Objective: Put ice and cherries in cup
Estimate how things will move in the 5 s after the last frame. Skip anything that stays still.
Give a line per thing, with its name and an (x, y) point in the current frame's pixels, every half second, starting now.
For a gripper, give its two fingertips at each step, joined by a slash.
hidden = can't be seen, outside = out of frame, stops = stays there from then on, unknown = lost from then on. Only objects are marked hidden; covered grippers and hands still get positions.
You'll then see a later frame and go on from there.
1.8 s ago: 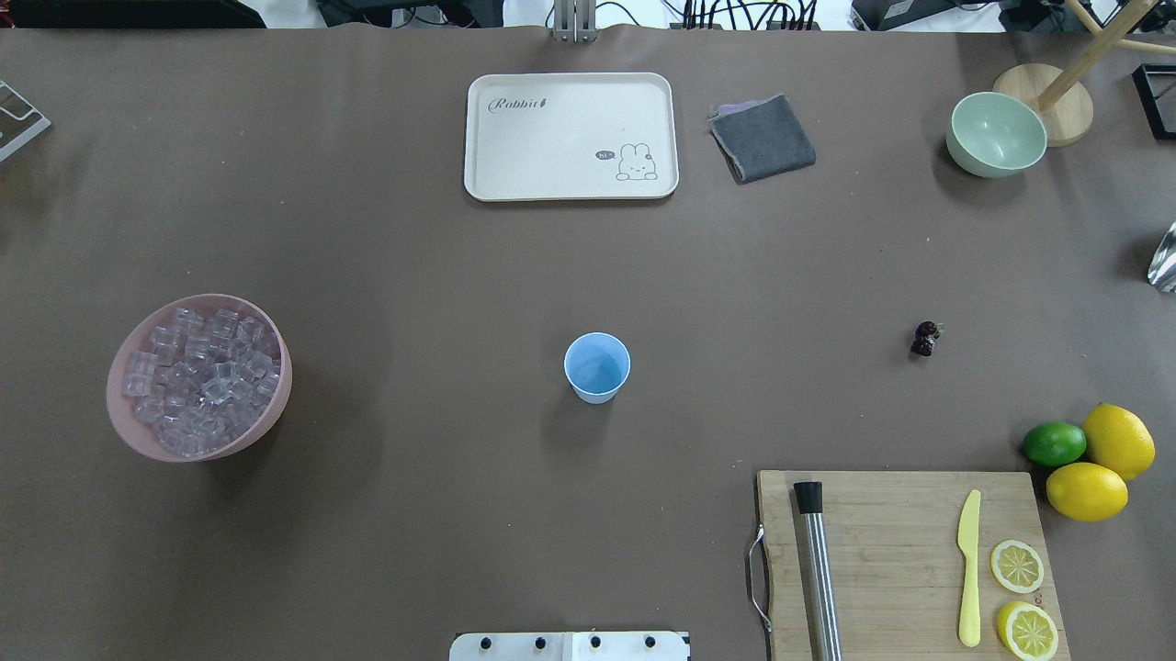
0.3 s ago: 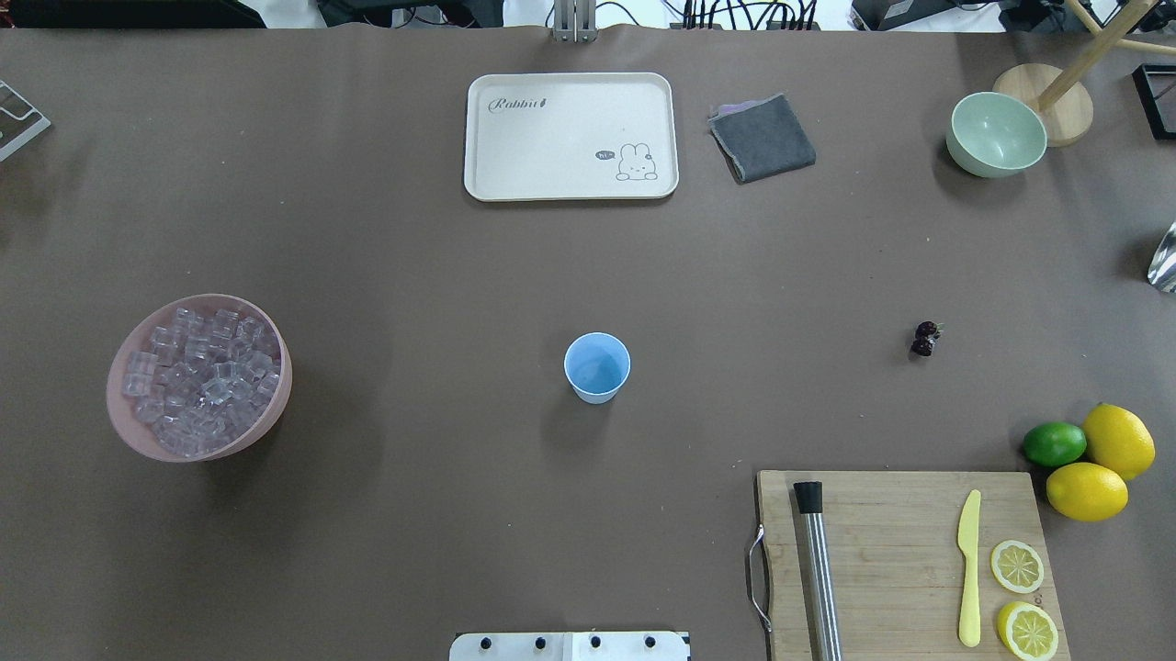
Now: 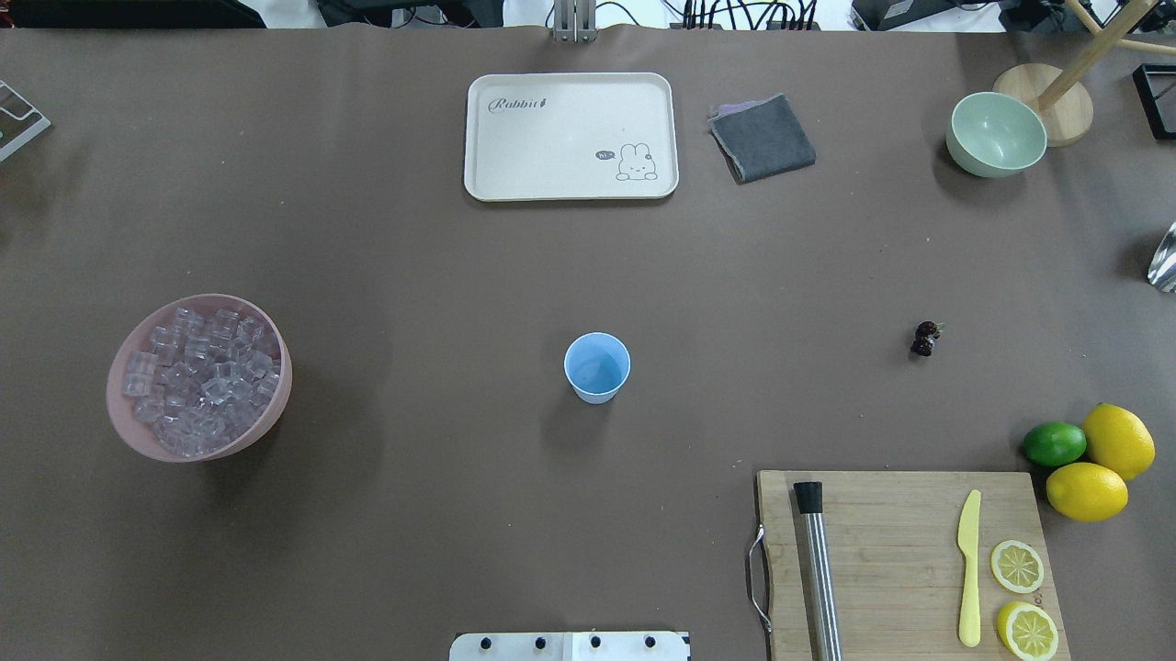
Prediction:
robot's left gripper: outside outside outside (40, 307)/(114, 296) (165, 347)/(238, 327) (169, 364)/(241, 345) (170, 387)/(239, 371) (187, 402)/(252, 390) (196, 404)/(256, 393) (212, 402)/(250, 396) (222, 395)/(240, 392)

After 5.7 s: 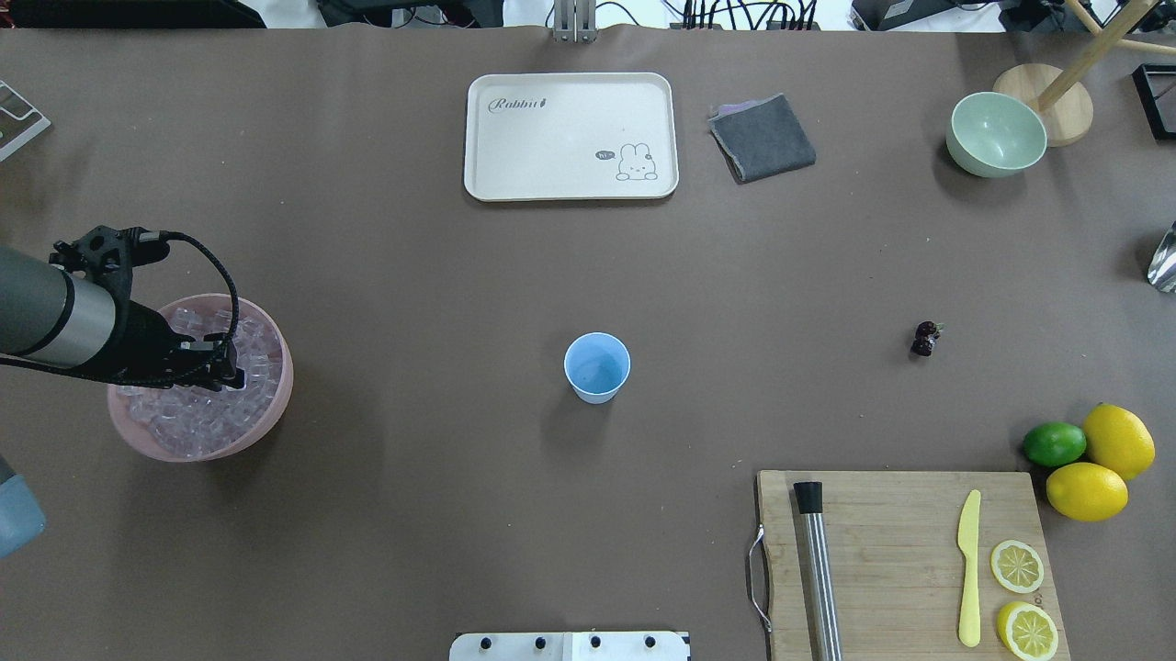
clear ice cube: (232, 382) hidden hidden hidden (597, 376) stops
robot's left gripper: (223, 382)/(240, 379) (303, 344)/(321, 341) (465, 344)/(484, 340) (568, 374)/(586, 371) (576, 364)/(612, 358) (428, 325)/(492, 321) (250, 339)/(314, 353) (212, 354)/(276, 368) (213, 359)/(274, 373) (195, 372)/(253, 384) (196, 378)/(240, 387)

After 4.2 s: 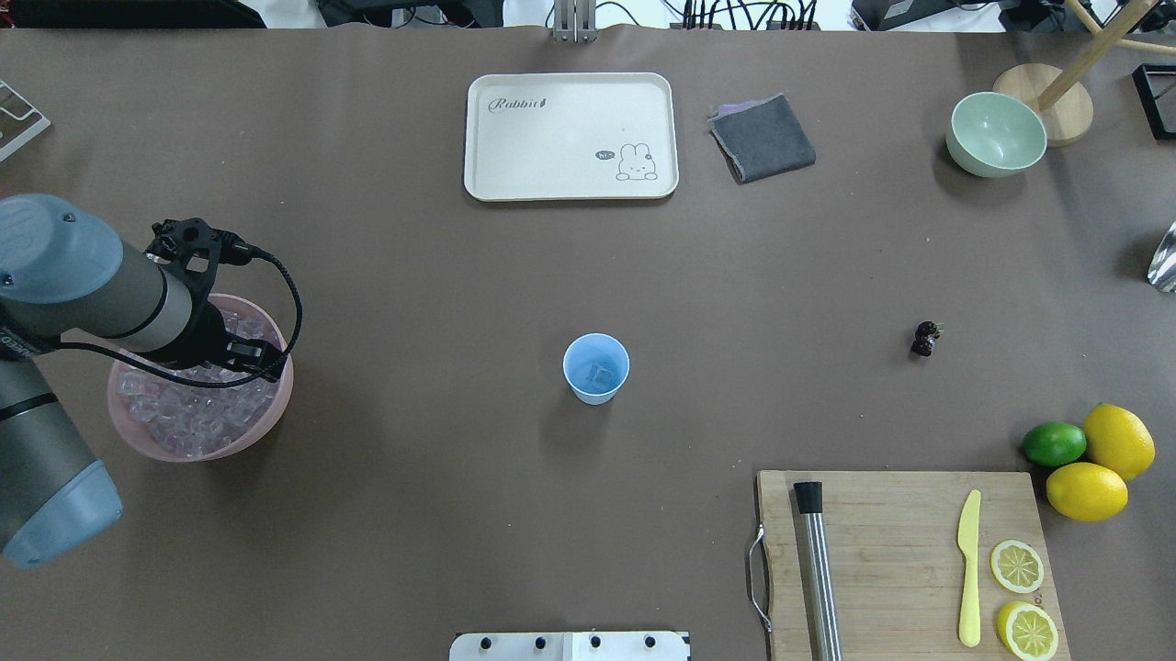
clear ice cube: (254, 371) (251, 374) (249, 377) (246, 378) (242, 377) (316, 369) (447, 356) hidden hidden (586, 376) (586, 376)
robot's left gripper: (212, 360)/(272, 374) (190, 376)/(245, 387) (200, 379)/(240, 387) (207, 379)/(242, 386) (220, 380)/(237, 383) (248, 355)/(265, 357) (428, 354)/(447, 352) (558, 374)/(577, 371) (572, 379)/(597, 374) (495, 370)/(554, 364) (334, 366)/(396, 376)
robot's right gripper: outside outside outside outside outside outside (1152, 297)/outside (1144, 298)/outside (1145, 301)/outside stops

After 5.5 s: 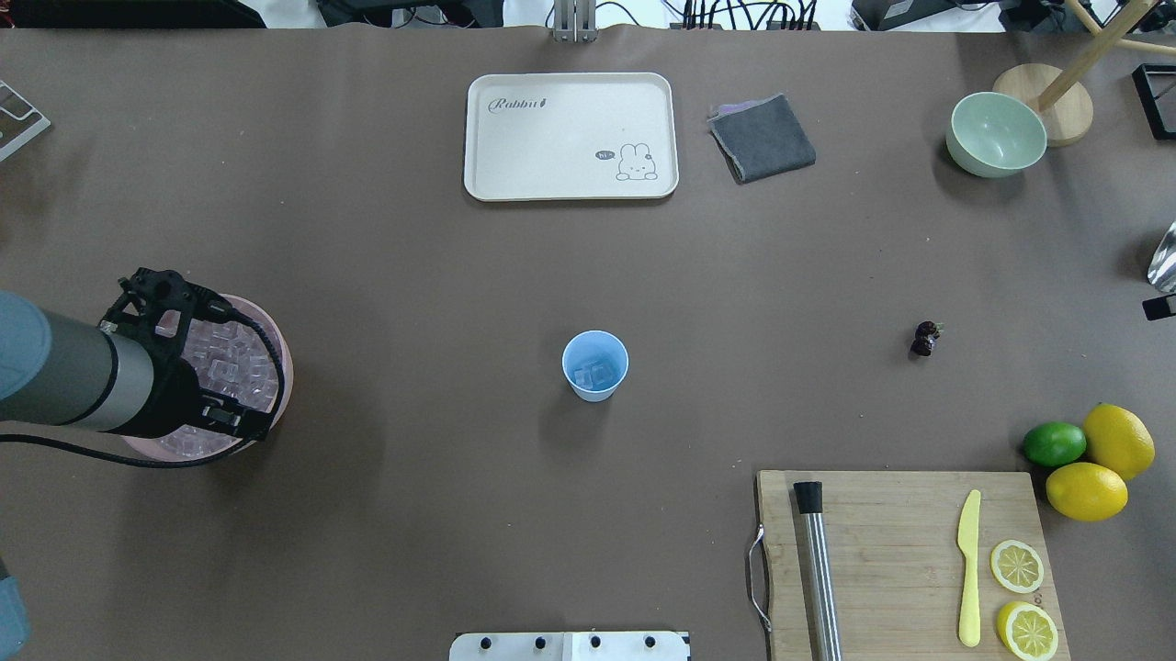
clear ice cube: hidden (224, 398) hidden hidden (224, 398) (224, 398) (229, 400) (238, 403) (241, 405) (245, 403) (289, 370)
robot's left gripper: (210, 402)/(268, 422) (179, 407)/(236, 422) (181, 423)/(241, 410) (203, 407)/(255, 381) (205, 401)/(253, 374) (212, 402)/(259, 375) (216, 411)/(261, 385) (220, 415)/(262, 390) (234, 415)/(257, 402) (230, 408)/(249, 397) (291, 371)/(310, 360)

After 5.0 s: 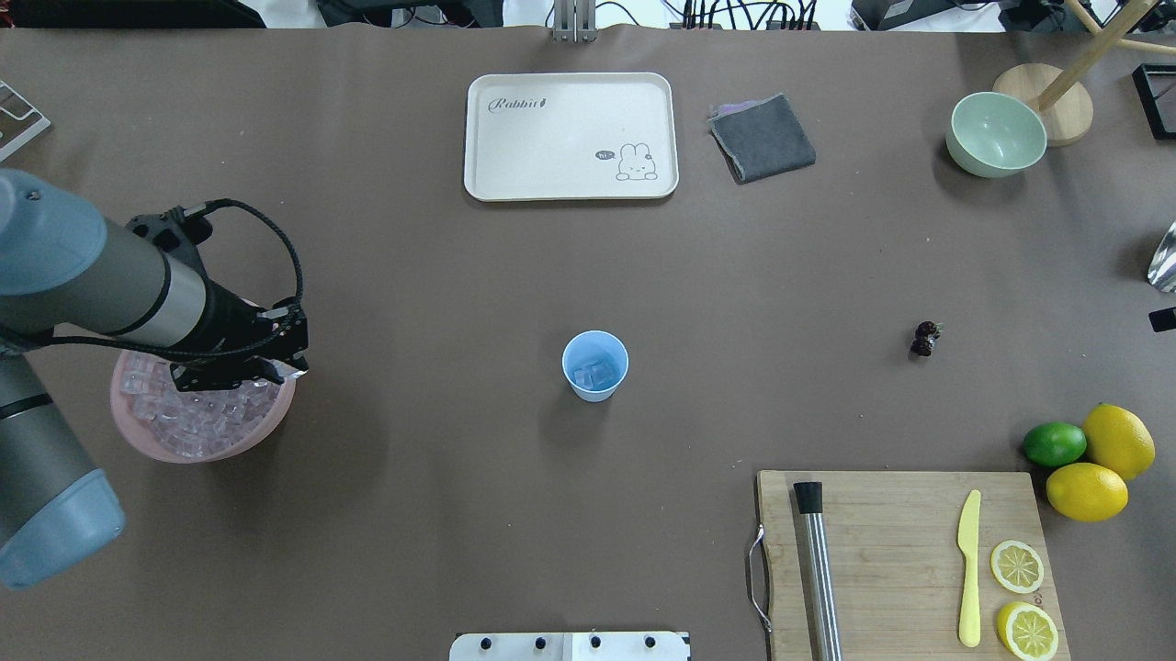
clear ice cube: (285, 371) (429, 351) (541, 341) (582, 351) (587, 362) stops
robot's left gripper: (286, 373)/(305, 362) (443, 352)/(463, 341) (543, 344)/(561, 334) (580, 357)/(599, 347) (577, 363)/(625, 338) (571, 364)/(631, 332) (567, 362)/(627, 330) (566, 361)/(626, 330) (565, 358)/(625, 327) (566, 346)/(627, 314) (533, 332)/(593, 298)
robot's right gripper: (1148, 321)/outside (1138, 317)/outside (1069, 318)/(1118, 307) (1006, 332)/(1059, 318) (957, 339)/(1009, 322) (922, 336)/(970, 323) (924, 339)/(968, 333) (914, 339)/(952, 335) (913, 338)/(943, 335) (934, 333)/(935, 333) (934, 319)/(934, 319)

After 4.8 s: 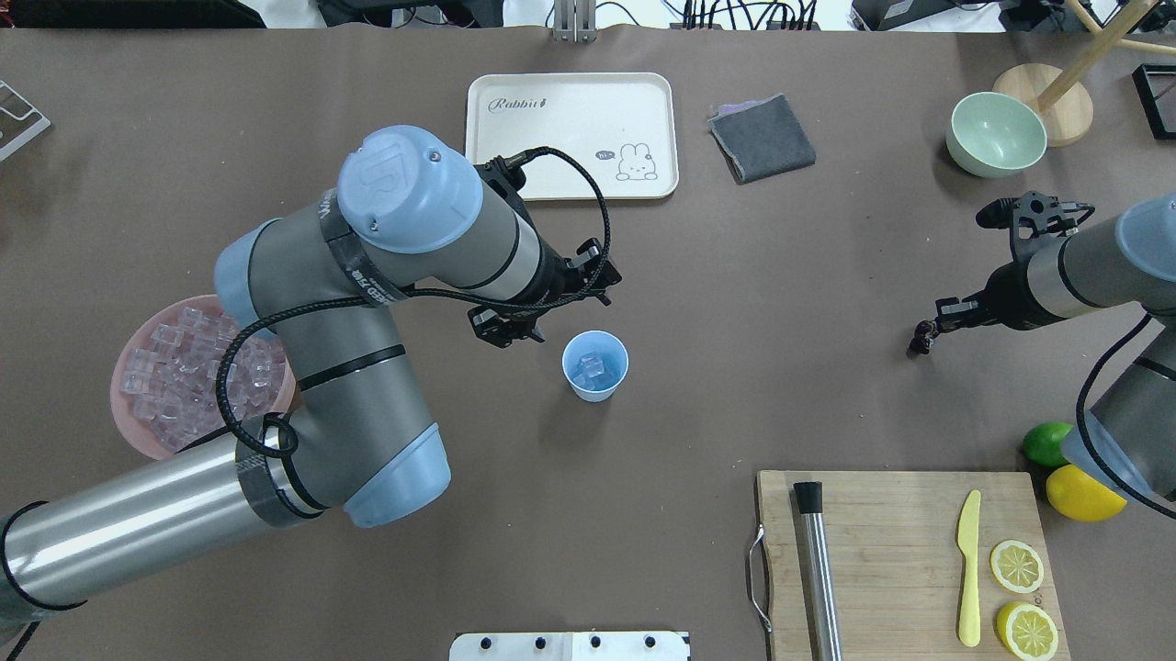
pair of dark cherries: (921, 340) (921, 340) (922, 341) (921, 341) (917, 338) (899, 326) (823, 293) (719, 308) (633, 327) (608, 344) (597, 358)
robot's left gripper: (543, 332)/(603, 299) (525, 332)/(585, 298) (524, 332)/(583, 298) (524, 333)/(583, 299) (524, 333)/(584, 298) (455, 327)/(516, 297) (296, 309)/(365, 287) (132, 317)/(210, 311) (98, 323)/(180, 320) (80, 329)/(163, 326) (69, 326)/(153, 322)
robot's right gripper: (936, 323)/(936, 323) (933, 315)/(933, 315) (917, 314)/(959, 312) (915, 319)/(965, 316) (933, 322)/(938, 322) (918, 305)/(918, 305) (850, 269)/(850, 269) (722, 282)/(722, 282) (648, 306)/(648, 306) (624, 319)/(624, 319) (607, 313)/(610, 314)

